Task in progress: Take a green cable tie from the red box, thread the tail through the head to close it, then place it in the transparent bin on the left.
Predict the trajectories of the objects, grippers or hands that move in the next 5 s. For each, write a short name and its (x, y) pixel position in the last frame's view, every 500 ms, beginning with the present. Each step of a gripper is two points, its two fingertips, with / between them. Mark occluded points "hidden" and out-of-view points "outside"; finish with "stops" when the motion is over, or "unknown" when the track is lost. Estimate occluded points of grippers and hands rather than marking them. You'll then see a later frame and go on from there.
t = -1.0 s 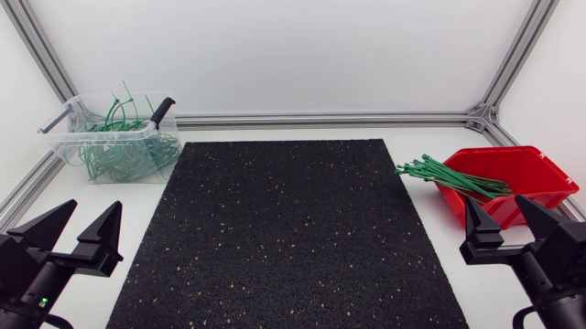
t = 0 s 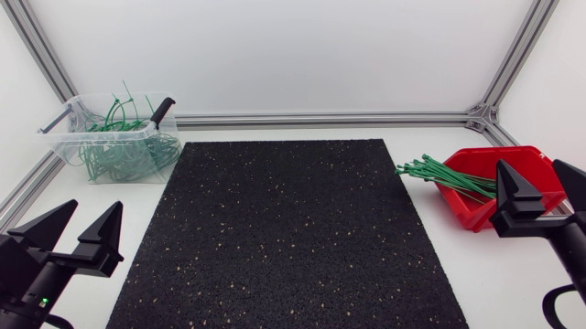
green cable tie: (464, 184) (464, 184) (464, 184) (464, 184) (464, 184) (464, 184) (464, 184) (464, 183) (461, 182) (469, 170) (494, 128)
robot's right gripper: (493, 162)/(556, 161) (486, 130)/(547, 123) (443, 154)/(483, 130) (432, 187)/(447, 156) (425, 192)/(429, 168) (420, 190)/(421, 177) (419, 183)/(420, 177) (420, 181)/(420, 179) (425, 172)/(425, 171) (444, 152)/(444, 152) (481, 94)/(481, 94)

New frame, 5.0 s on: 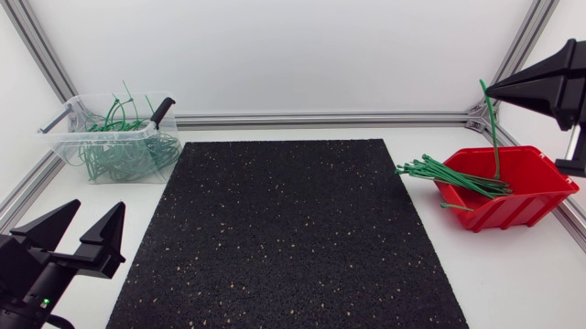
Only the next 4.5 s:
green cable tie: (494, 128) (442, 104) (332, 129) (315, 156) (288, 175) (251, 164) (297, 218) (282, 225) (294, 241) (261, 271)
robot's right gripper: (481, 94)/(481, 94) (446, 49)/(446, 49) (325, 66)/(325, 66) (310, 88)/(310, 88) (278, 109)/(278, 109) (245, 100)/(245, 100) (286, 155)/(286, 155) (296, 160)/(296, 160) (311, 179)/(311, 179) (323, 207)/(343, 195)

